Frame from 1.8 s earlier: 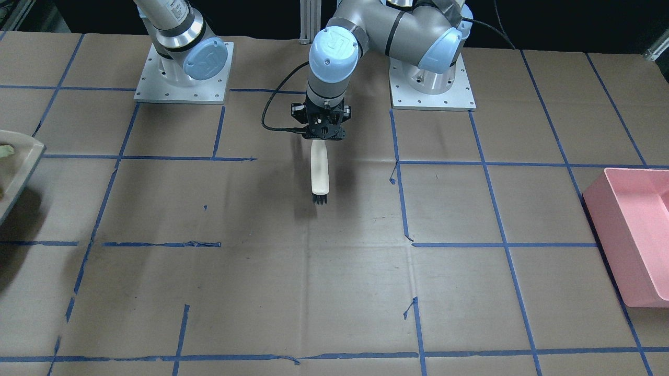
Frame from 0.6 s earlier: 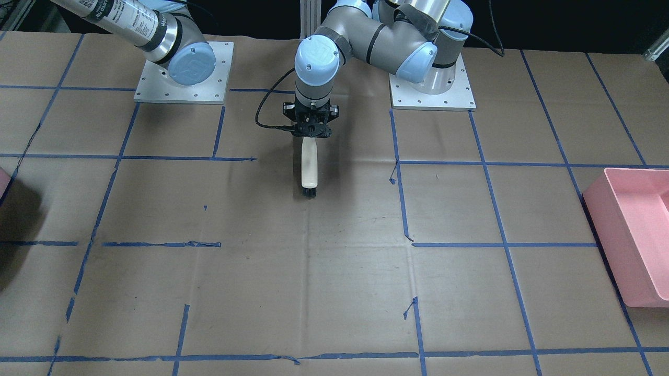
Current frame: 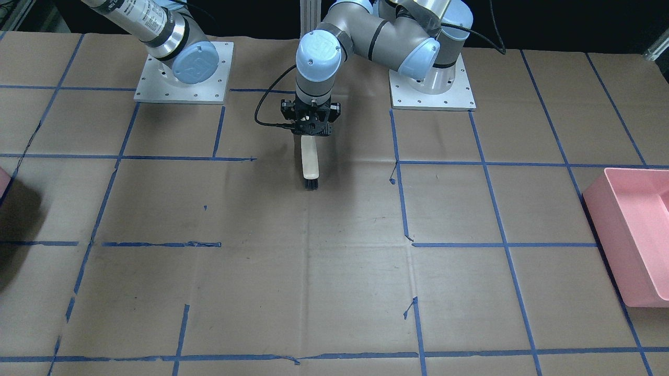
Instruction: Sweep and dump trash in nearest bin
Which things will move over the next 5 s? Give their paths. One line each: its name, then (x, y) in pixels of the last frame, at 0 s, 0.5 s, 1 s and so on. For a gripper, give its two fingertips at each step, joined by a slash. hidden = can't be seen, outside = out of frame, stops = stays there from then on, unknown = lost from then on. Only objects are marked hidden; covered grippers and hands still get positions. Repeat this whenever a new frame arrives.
robot's left gripper: (318, 124)/(300, 123) (320, 127)/(288, 123) (376, 144)/(330, 135) (447, 131)/(397, 127) (469, 110)/(418, 109) (465, 113)/(415, 111) (461, 116)/(412, 114) stops

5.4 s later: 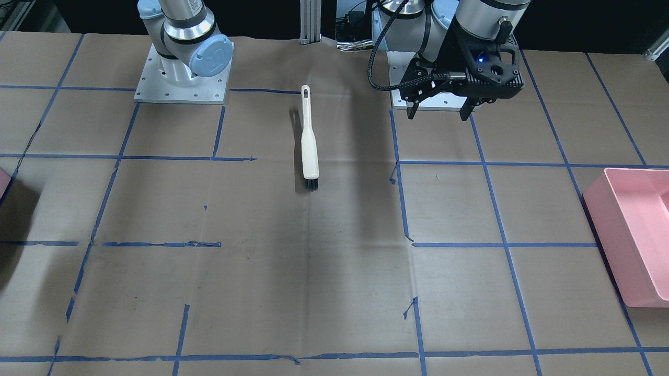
white dustpan: hidden (4, 176) (20, 196) (67, 219) (143, 245) (209, 269) (269, 290) (292, 299) (295, 301) (299, 303) (300, 304)
robot's right gripper: outside outside outside (39, 151)/(17, 156) (134, 173)/(115, 177) (212, 194)/(196, 197) (269, 222)/(253, 225) (299, 242)/(285, 244) stops

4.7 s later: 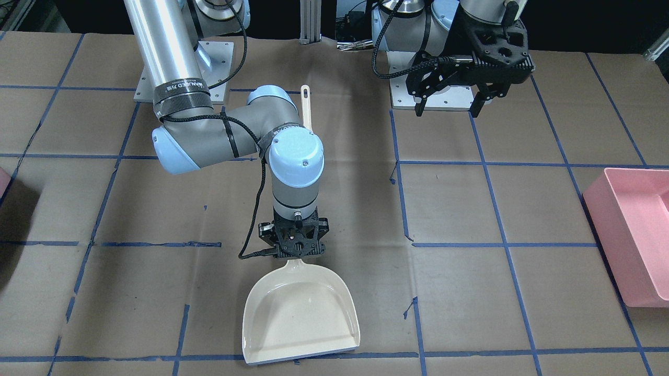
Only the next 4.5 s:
robot's right gripper: (300, 246)/(286, 248) (301, 246)/(284, 248) (306, 245)/(280, 247) (269, 237)/(221, 244) (178, 196)/(121, 205) (150, 131)/(90, 138) (167, 105)/(112, 110) (172, 115)/(118, 121) stops

